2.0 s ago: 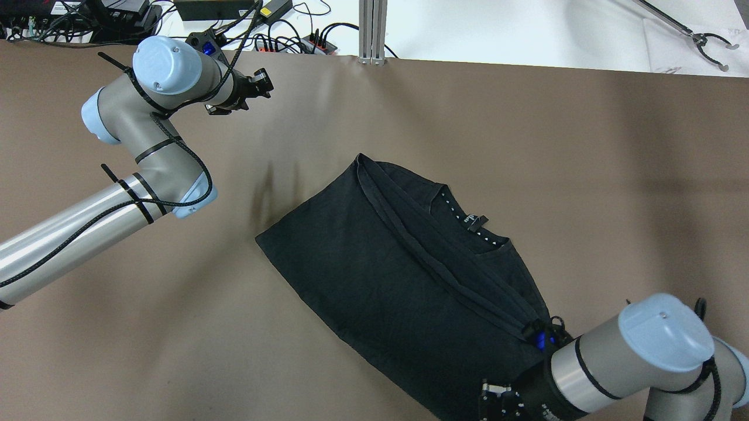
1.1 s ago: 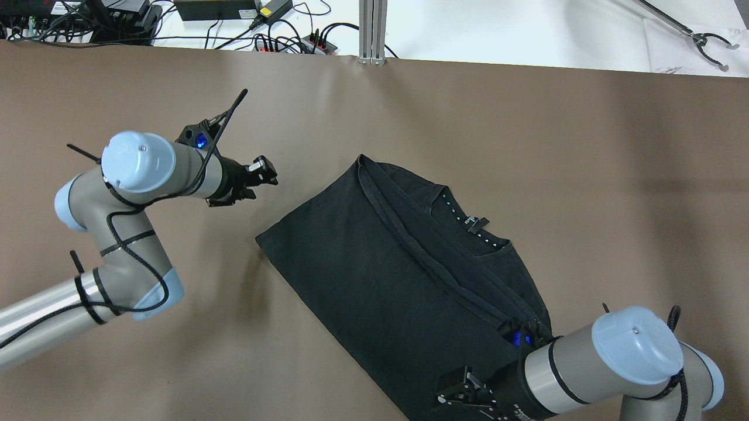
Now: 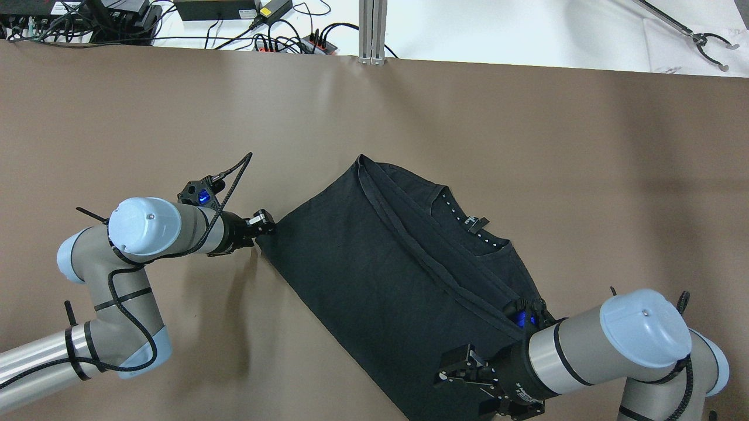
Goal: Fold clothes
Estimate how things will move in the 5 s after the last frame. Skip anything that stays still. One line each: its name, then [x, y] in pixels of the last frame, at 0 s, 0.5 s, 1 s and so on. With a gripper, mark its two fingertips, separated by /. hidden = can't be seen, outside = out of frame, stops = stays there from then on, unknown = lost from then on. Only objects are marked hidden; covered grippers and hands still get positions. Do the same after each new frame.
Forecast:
black T-shirt: [412, 283] [412, 283] [402, 282] [376, 264] [374, 236] stops
robot's left gripper: [254, 242]/[274, 230] [258, 243]/[267, 238] [252, 229]/[253, 229] [254, 159]/[255, 158] [309, 100]/[310, 100] [322, 95]/[323, 95] [319, 99]/[333, 93] [284, 109]/[314, 95] [273, 113]/[304, 99] [269, 115]/[299, 101] [266, 118]/[296, 104]
robot's right gripper: [436, 383]/[478, 411] [435, 383]/[476, 411] [433, 382]/[474, 410] [432, 360]/[471, 388] [423, 332]/[459, 360] [415, 311]/[451, 339] [397, 295]/[432, 321] [374, 278]/[411, 299] [392, 308]/[419, 305] [397, 326]/[414, 321] [403, 328]/[413, 324]

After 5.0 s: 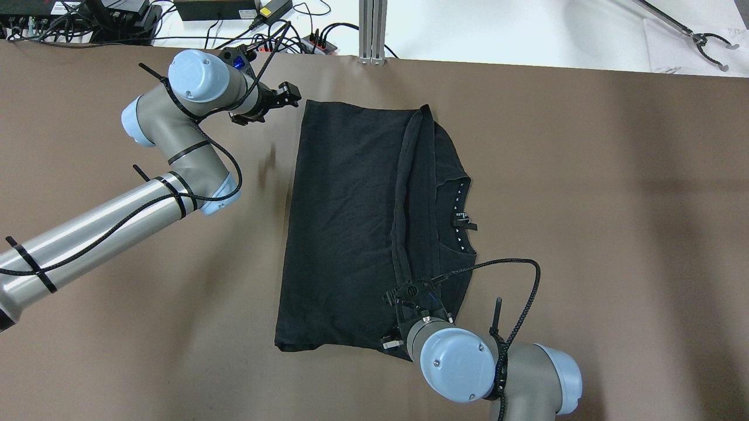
black T-shirt: [371, 232] [371, 232] [374, 232] [392, 247] [397, 253] stops
robot's right gripper: [403, 327]/[413, 324] [409, 324]/[410, 324] [427, 319]/[428, 319] [472, 346]/[472, 345] [475, 351]/[478, 350] [442, 301]/[477, 287] [438, 270]/[476, 254] [442, 258]/[479, 241] [474, 249]/[509, 230] [457, 222]/[493, 204] [425, 198]/[461, 184]

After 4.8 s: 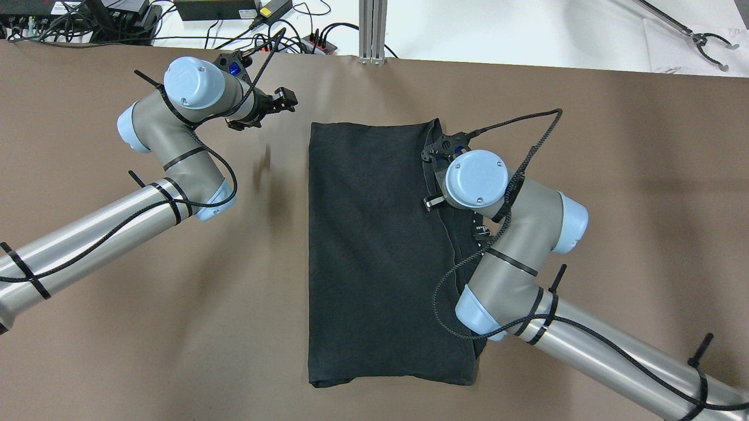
robot's left gripper: [262, 123]/[293, 109] [264, 124]/[295, 110] [263, 124]/[294, 110] [265, 123]/[296, 108] [271, 124]/[301, 107] [275, 130]/[306, 112] [283, 133]/[313, 116] [287, 144]/[318, 128] [289, 146]/[319, 130] [289, 147]/[320, 131] [287, 159]/[317, 142]
robot's right gripper: [436, 204]/[472, 188] [425, 198]/[461, 185] [474, 193]/[506, 176] [477, 188]/[513, 176] [457, 231]/[498, 239] [442, 284]/[480, 308] [437, 328]/[466, 360] [453, 346]/[474, 372] [458, 354]/[470, 368] [459, 357]/[461, 359] [452, 364]/[453, 366]

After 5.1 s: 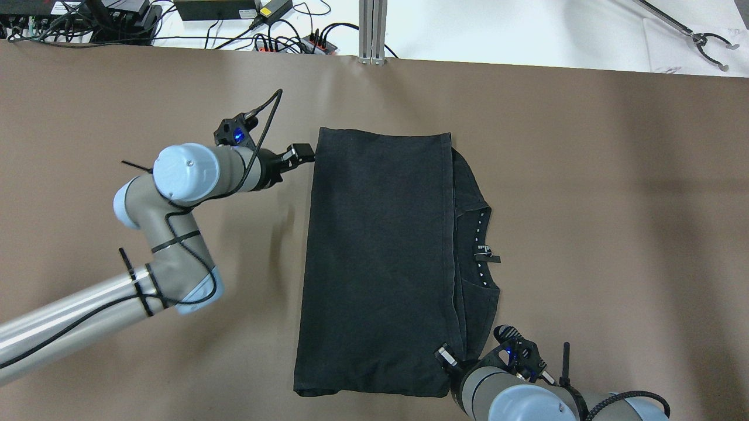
black T-shirt: [393, 264] [393, 268] [397, 273] [398, 274] [398, 274] [394, 274] [395, 248] [395, 222] [394, 203] [391, 195] [390, 191]
robot's left gripper: [283, 178]/[313, 160] [272, 284]/[301, 260] [280, 390]/[308, 371] [290, 402]/[311, 388] [306, 386]/[308, 385] [298, 381]/[299, 380] [308, 285]/[309, 284] [322, 178]/[323, 177] [330, 136]/[331, 135] [313, 111]/[326, 97] [299, 107]/[327, 82]
robot's right gripper: [450, 368]/[452, 370] [448, 378]/[450, 380] [448, 385]/[449, 387] [450, 385]/[452, 387] [452, 385]/[454, 386] [448, 381]/[449, 383] [455, 302]/[457, 304] [452, 217]/[453, 218] [447, 169]/[449, 172] [457, 124]/[476, 140] [465, 114]/[496, 136]

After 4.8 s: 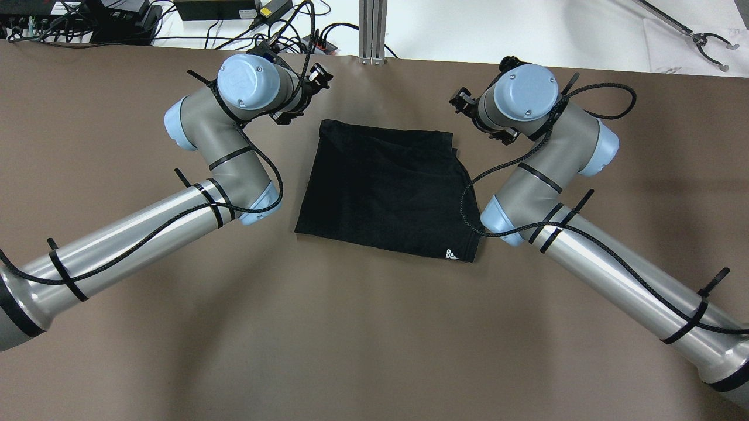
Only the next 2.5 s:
robot's left gripper: [304, 110]/[326, 87] [276, 110]/[308, 93] [154, 88]/[196, 88] outside/[27, 96] outside outside
robot's right gripper: [460, 111]/[491, 134] [476, 126]/[511, 141] [551, 136]/[591, 132] [686, 122]/[729, 102] outside outside

